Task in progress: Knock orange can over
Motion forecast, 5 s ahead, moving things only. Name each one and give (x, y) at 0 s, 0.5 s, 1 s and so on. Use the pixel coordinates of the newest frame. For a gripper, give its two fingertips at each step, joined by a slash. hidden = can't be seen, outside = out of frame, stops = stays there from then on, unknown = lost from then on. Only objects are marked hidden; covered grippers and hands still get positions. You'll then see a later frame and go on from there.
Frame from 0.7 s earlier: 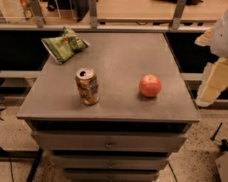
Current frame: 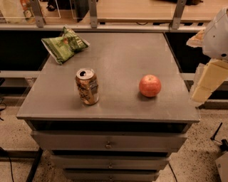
robot gripper: (195, 103)/(188, 44) (192, 103)/(185, 43) (171, 102)/(163, 44) (141, 103)/(133, 46) (111, 108)/(104, 50) (109, 107)/(103, 50) (103, 104)/(104, 51) (99, 101)/(106, 54) (96, 101)/(106, 56) (90, 103)/(102, 60) (87, 102)/(99, 63)

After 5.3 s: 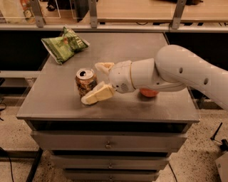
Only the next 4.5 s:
orange soda can: (87, 87) (87, 84) (87, 79) (88, 72) (89, 65) (94, 60) (93, 66) (91, 74) (92, 75) (92, 77)
robot gripper: (84, 101)/(97, 66) (84, 93)/(93, 71) (84, 86)/(92, 68) (85, 79)/(91, 61) (85, 73)/(91, 54) (91, 68)/(94, 54) (92, 73)/(93, 61) (90, 81)/(91, 68) (91, 82)/(91, 70) (91, 85)/(91, 73)

